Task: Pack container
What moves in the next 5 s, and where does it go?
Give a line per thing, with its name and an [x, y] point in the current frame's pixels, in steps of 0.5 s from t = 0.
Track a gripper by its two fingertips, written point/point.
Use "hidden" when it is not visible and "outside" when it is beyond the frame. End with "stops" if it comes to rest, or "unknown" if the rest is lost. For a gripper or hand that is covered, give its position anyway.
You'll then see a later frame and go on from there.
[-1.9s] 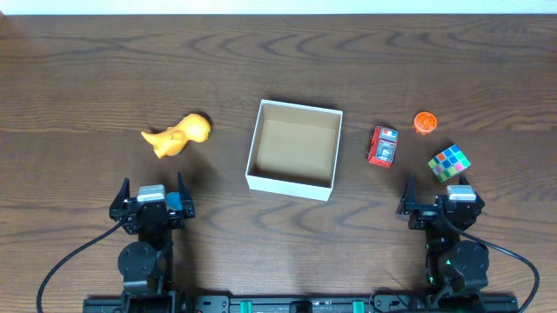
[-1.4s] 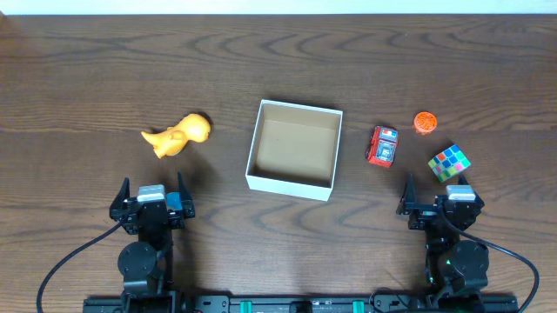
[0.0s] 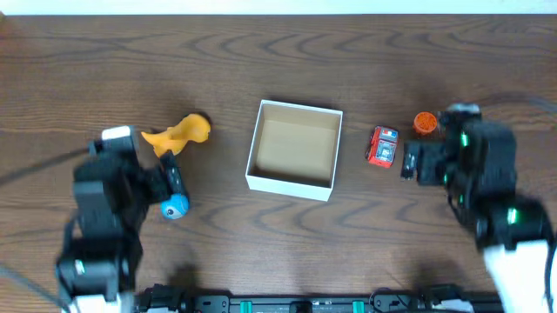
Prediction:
red toy car: [383, 146] [383, 146] [383, 146] [383, 146] [383, 146] [383, 146] [385, 146] [385, 146] [372, 131] [335, 123] [313, 139]
robot's left gripper: [118, 161]/[169, 152] [125, 150]/[174, 142] stops
robot's right gripper: [406, 143]/[456, 144] [386, 117]/[429, 125] [359, 137]/[398, 146] [359, 140]/[399, 149] [360, 143]/[398, 152] [369, 142]/[402, 150] [374, 142]/[397, 148] [375, 142]/[397, 148] [374, 123]/[398, 128] [306, 113]/[333, 114] [300, 139]/[324, 142]

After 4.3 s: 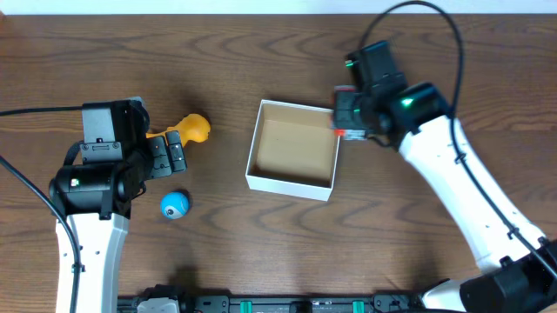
red toy car: [350, 113] [312, 137] [313, 140] [314, 144] stops
robot's right gripper: [335, 108]/[361, 110] [299, 131]/[324, 135] [305, 139]/[328, 142] [304, 137]/[333, 142] [303, 136]/[334, 139] [281, 127]/[307, 123] [278, 147]/[294, 144] [284, 158]/[300, 156] [285, 155]/[301, 152] [300, 158]/[315, 156] [307, 153]/[322, 151]

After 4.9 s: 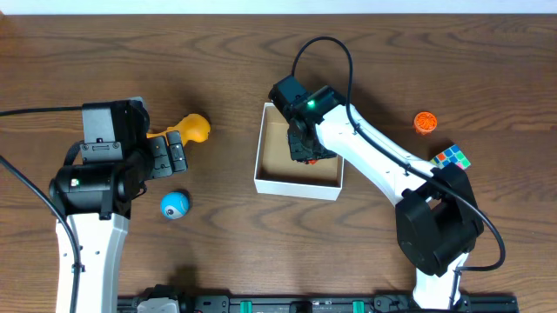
red toy car: [314, 146] [312, 145] [312, 144] [315, 142] [319, 139] [324, 136] [327, 135] [330, 135] [333, 136] [337, 137] [340, 138]
white cardboard box: [300, 151] [300, 151] [300, 151] [302, 149] [305, 146] [307, 143] [308, 142] [308, 142] [309, 142] [313, 143] [316, 144]
robot's right gripper: [307, 153]/[322, 151] [281, 146]/[295, 139] [274, 148]/[286, 141] [285, 151]/[297, 144] [300, 139]/[313, 135] [295, 138]/[310, 132] [288, 145]/[301, 136] [288, 138]/[303, 128] [301, 133]/[319, 128] [302, 134]/[324, 128] [297, 133]/[320, 125]

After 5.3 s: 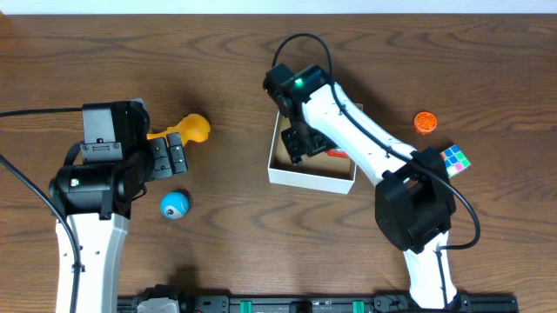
multicolored puzzle cube: [449, 163] [449, 163] hidden hidden hidden hidden hidden [449, 163] [448, 163] [442, 162] [428, 159]
robot's right gripper: [301, 160]/[324, 150] [300, 168]/[323, 158] [314, 161]/[338, 154] [311, 157]/[334, 149] [289, 148]/[319, 135] [385, 86]/[432, 90] [432, 136]/[478, 139] [439, 157]/[480, 154] [431, 165]/[469, 158] [431, 167]/[454, 163] [418, 160]/[439, 159]

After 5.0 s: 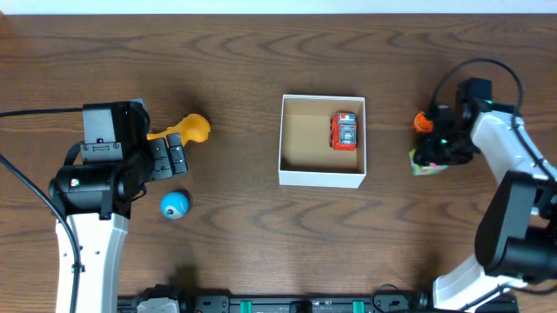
multicolored puzzle cube: [427, 159] [400, 116] hidden hidden hidden [316, 127] stops
robot's right gripper: [415, 158]/[436, 157] [350, 106]/[374, 101] [308, 121]/[332, 120] [303, 127]/[325, 126] [306, 126]/[328, 125] [297, 125]/[336, 125] [290, 126]/[328, 123] [284, 108]/[319, 104] [286, 112]/[295, 111] [292, 126]/[293, 126] [294, 123]/[296, 123]

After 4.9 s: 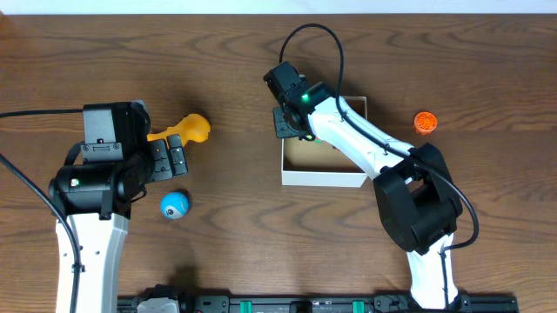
robot's right gripper: [293, 125]/[295, 125] [305, 124]/[308, 124] [301, 121]/[311, 122] [290, 120]/[306, 117] [314, 78]/[341, 76] [431, 78]/[474, 100] [419, 110]/[459, 127] [409, 114]/[446, 127] [404, 118]/[440, 130] [410, 120]/[434, 127] [413, 122]/[431, 128]

